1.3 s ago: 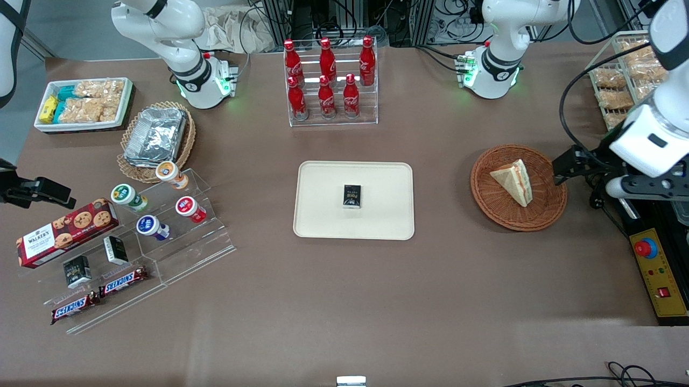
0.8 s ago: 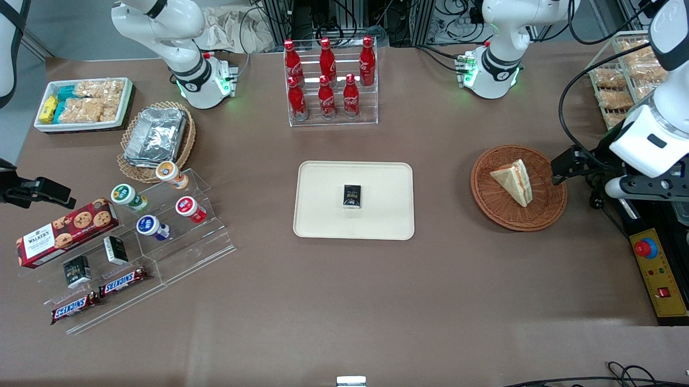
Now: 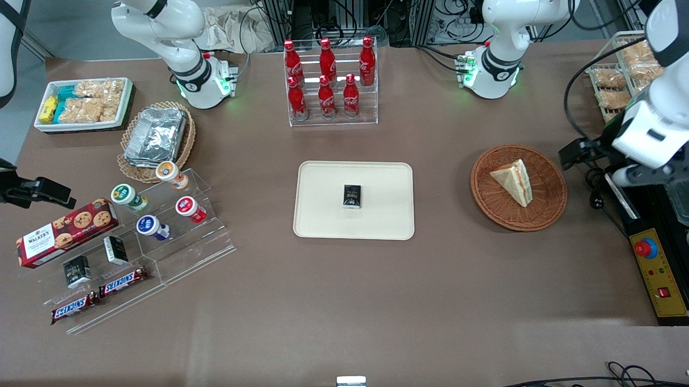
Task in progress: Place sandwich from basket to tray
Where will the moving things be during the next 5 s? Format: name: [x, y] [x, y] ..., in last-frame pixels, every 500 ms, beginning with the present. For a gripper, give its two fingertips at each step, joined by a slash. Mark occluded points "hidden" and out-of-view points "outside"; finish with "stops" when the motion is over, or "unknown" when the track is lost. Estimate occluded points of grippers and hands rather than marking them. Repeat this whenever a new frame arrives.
triangular sandwich: [515, 182] [515, 182] [515, 182] [515, 182] [515, 182] [515, 182] [515, 182] [515, 181] [504, 180] [464, 189] [424, 198]
gripper: [562, 168]/[605, 163] [568, 141]/[602, 125] [555, 146]/[582, 127] [528, 165]/[552, 146] [512, 175]/[533, 158] [506, 178]/[526, 162] [502, 180]/[521, 164] [505, 179]/[513, 173] [499, 169]/[505, 166] [447, 166]/[454, 165] [408, 177]/[415, 177]

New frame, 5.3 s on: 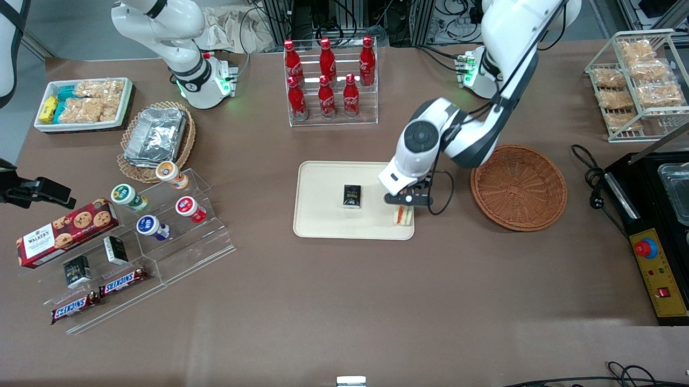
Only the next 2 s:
gripper: [402, 188]/[409, 189] [400, 191]/[406, 191] [393, 194]/[419, 194] [438, 200]/[475, 203] [496, 199]/[536, 201]

